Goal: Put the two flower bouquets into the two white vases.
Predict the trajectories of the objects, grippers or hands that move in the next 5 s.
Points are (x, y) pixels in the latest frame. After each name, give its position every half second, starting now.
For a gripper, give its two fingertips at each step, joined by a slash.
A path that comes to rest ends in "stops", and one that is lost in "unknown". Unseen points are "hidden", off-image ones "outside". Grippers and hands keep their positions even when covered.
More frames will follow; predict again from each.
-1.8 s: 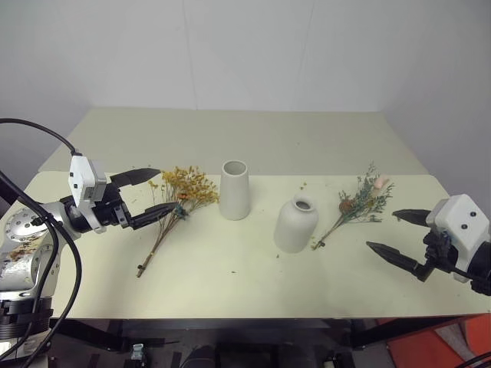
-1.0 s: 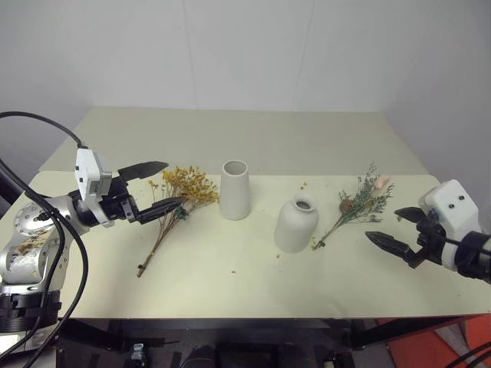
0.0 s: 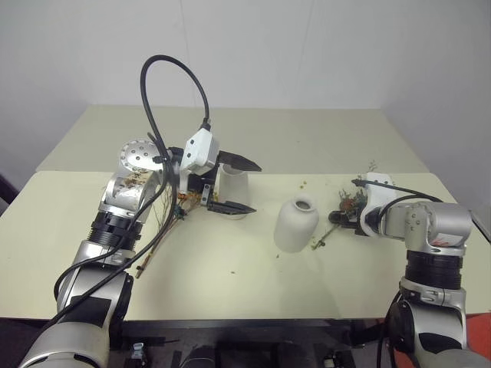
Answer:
green bouquet with pine cone: (360, 205) (346, 202) (357, 184) (394, 113) (389, 77) (361, 84) (332, 92) (324, 110) (319, 129) (310, 159) (306, 174)
left gripper: (262, 169)/(257, 210) (262, 174)/(255, 214) (261, 178)/(254, 218) (259, 176)/(253, 216) (255, 172)/(253, 211) (251, 172)/(250, 211) (248, 172)/(248, 211) (247, 170)/(247, 209) (247, 169)/(247, 208) (247, 170)/(247, 209) (238, 171)/(242, 208)
right gripper: (349, 205)/(330, 218) (345, 210)/(335, 216) (356, 203)/(349, 206) (375, 151)/(369, 153) (361, 125)/(355, 125) (336, 135)/(330, 136) (311, 146)/(304, 146) (305, 159)/(298, 159) (312, 164)/(292, 167) (318, 180)/(291, 190) (335, 202)/(312, 221)

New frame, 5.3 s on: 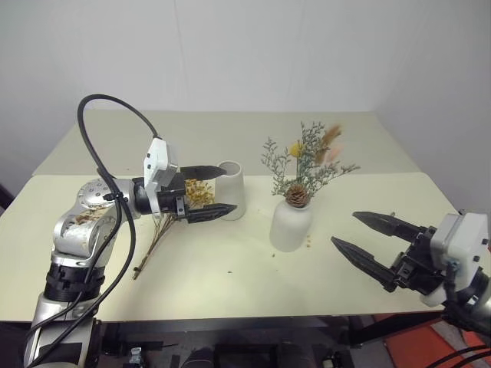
yellow flower bouquet: (172, 212) (177, 210) (177, 210) (177, 210) (177, 209) (176, 205) (173, 172) (166, 69) (196, 40) (221, 61) (225, 67)
left gripper: (228, 171)/(237, 206) (168, 164)/(191, 191) (150, 206)/(167, 226) (153, 222)/(165, 239) (160, 225)/(168, 238) (158, 230)/(163, 235) (160, 202)/(164, 207) (176, 119)/(178, 123) (218, 88)/(221, 91) (239, 109)/(242, 113) (240, 112)/(243, 115)
right gripper: (352, 214)/(331, 238) (314, 211)/(301, 245) (287, 218)/(281, 252) (281, 210)/(271, 248) (278, 212)/(266, 249) (280, 212)/(266, 249) (283, 214)/(268, 250) (291, 214)/(274, 248) (298, 209)/(273, 239) (301, 205)/(273, 231) (296, 207)/(267, 234)

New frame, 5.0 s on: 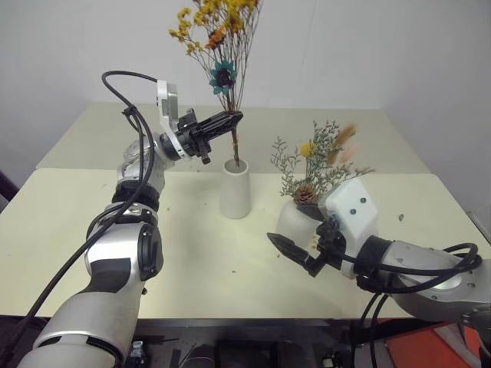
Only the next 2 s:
yellow flower bouquet: (225, 67) (239, 88) (243, 113) (247, 139) (250, 141)
left gripper: (240, 112)/(243, 115) (245, 131)/(248, 135) (238, 139)/(243, 150) (223, 144)/(232, 166) (195, 156)/(202, 186)
right gripper: (296, 207)/(267, 234) (298, 205)/(268, 232) (298, 206)/(268, 233) (297, 209)/(267, 235) (305, 214)/(276, 241)

